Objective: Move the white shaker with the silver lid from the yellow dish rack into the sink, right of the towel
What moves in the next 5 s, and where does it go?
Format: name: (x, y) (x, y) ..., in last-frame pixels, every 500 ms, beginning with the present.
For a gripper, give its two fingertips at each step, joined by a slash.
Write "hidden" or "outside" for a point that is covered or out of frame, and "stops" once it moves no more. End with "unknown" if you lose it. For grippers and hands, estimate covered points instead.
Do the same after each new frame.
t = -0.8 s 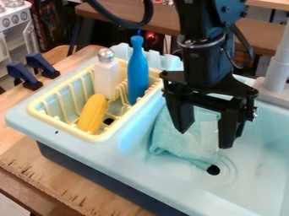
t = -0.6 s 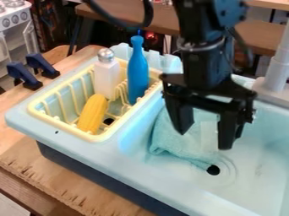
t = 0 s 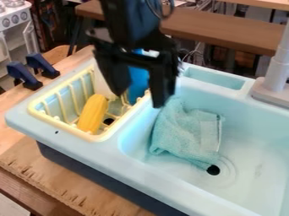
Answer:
white shaker with silver lid: (107, 76) (107, 76) (107, 76) (107, 76) (107, 76) (107, 76) (103, 71) (96, 59) (88, 47) (138, 55) (211, 102)
black robot gripper: (119, 94)/(158, 106) (58, 55)/(94, 63) (65, 53)/(93, 59) (72, 51)/(93, 54) (82, 52)/(103, 54) (91, 54)/(113, 56) (91, 55)/(113, 56) (83, 40)/(102, 43) (75, 24)/(92, 29) (125, 27)/(149, 32) (199, 73)/(226, 83)

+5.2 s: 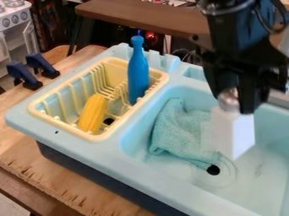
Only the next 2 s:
white shaker with silver lid: (232, 127) (249, 134) (246, 134) (250, 136) (254, 138)
black robot gripper: (220, 98)/(247, 112) (240, 110)/(264, 123) (237, 107)/(263, 119) (242, 98)/(276, 111) (247, 89)/(287, 103)

